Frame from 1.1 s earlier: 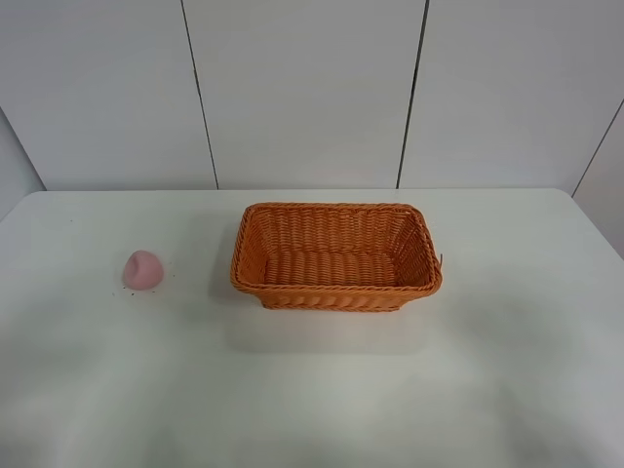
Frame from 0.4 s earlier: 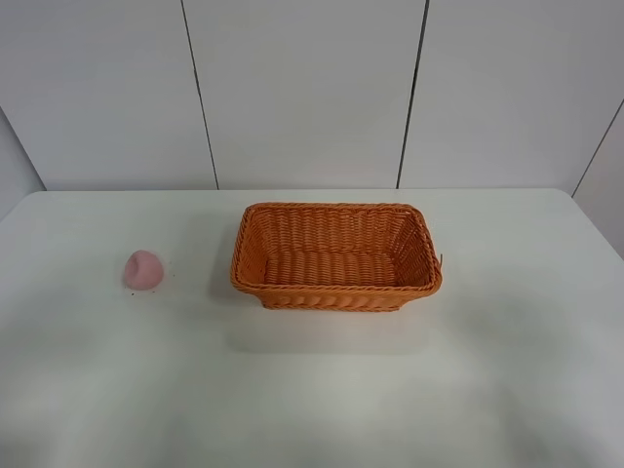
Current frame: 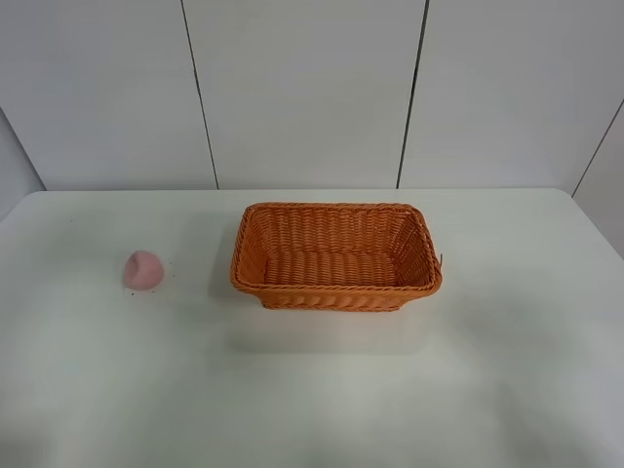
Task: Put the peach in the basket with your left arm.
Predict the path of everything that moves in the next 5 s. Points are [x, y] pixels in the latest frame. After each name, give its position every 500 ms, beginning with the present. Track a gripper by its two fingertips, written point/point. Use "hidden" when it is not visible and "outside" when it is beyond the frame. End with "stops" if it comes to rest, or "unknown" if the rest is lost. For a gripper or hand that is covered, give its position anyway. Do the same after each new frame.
pink peach: [143, 270] [143, 270] [143, 270] [143, 270] [143, 270] [138, 233] [133, 189] [242, 221] [315, 271] stops
black robot gripper: outside [43, 225]/[96, 226] [85, 237]/[142, 239] [111, 262]/[162, 264] [123, 270]/[159, 272] [121, 229]/[150, 235] [117, 178]/[140, 189] [228, 209]/[248, 222] [305, 260]/[322, 277] [296, 261]/[335, 282] [276, 202]/[320, 221]

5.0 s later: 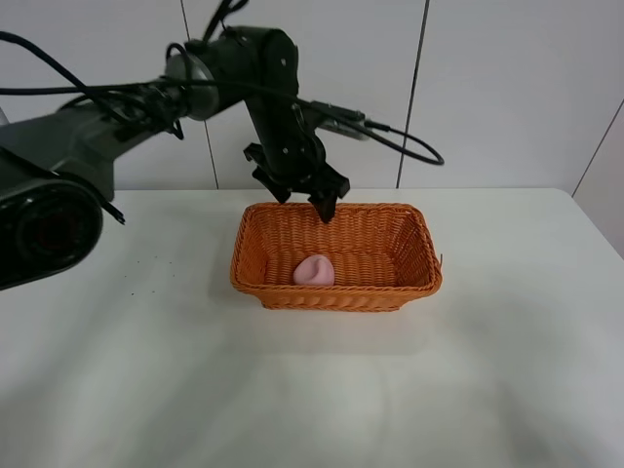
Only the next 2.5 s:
black robot gripper: [282, 203]/[327, 222] [202, 196]/[246, 207] [118, 224]/[163, 227] [61, 294]/[109, 298] [0, 378]/[27, 384] outside

